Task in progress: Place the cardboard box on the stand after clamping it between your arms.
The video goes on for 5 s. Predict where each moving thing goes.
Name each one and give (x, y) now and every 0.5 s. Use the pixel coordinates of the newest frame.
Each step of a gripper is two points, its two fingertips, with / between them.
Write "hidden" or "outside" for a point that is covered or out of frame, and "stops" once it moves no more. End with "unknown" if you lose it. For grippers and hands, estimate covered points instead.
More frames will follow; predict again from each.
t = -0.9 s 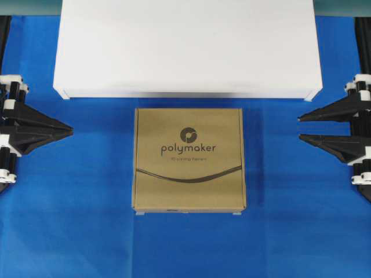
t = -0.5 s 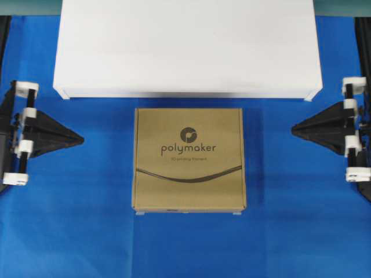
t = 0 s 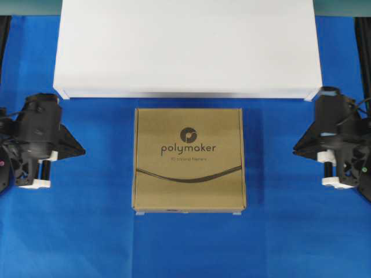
brown cardboard box: (189, 160) (189, 160) (189, 160) (189, 160) (190, 158) (192, 147) (194, 130) (194, 119) (191, 87) (193, 56) (193, 36)
robot's left gripper: (88, 148)/(87, 152) (101, 139)/(98, 169) (125, 137)/(122, 174) (144, 138)/(143, 174) (147, 137)/(145, 173) (149, 119)/(147, 160) (144, 98)/(143, 143) (144, 87)/(144, 130) (144, 57)/(144, 99) (149, 23)/(149, 64) (153, 1)/(155, 40)
robot's right gripper: (291, 150)/(291, 148) (280, 173)/(282, 136) (257, 174)/(259, 139) (233, 172)/(235, 137) (232, 172)/(234, 137) (241, 165)/(243, 126) (249, 148)/(250, 105) (248, 137)/(250, 95) (244, 106)/(246, 66) (241, 76)/(243, 38) (240, 48)/(242, 12)

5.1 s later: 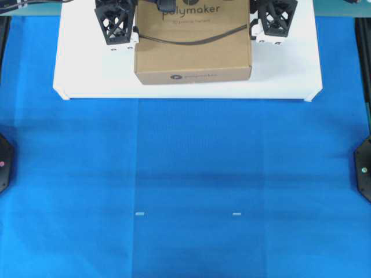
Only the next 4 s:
robot's left gripper: (151, 1)/(154, 40) outside/(152, 38) outside/(152, 33) outside/(149, 31) outside/(144, 36) outside/(125, 34) outside/(107, 36) (94, 28)/(104, 76) (75, 65)/(77, 119)
robot's right gripper: (238, 41)/(239, 4) (234, 45)/(235, 10) (235, 44)/(237, 11) (239, 49)/(240, 16) (244, 51)/(245, 18) (258, 48)/(259, 14) (271, 51)/(276, 12) (273, 77)/(283, 34) (302, 115)/(305, 65)

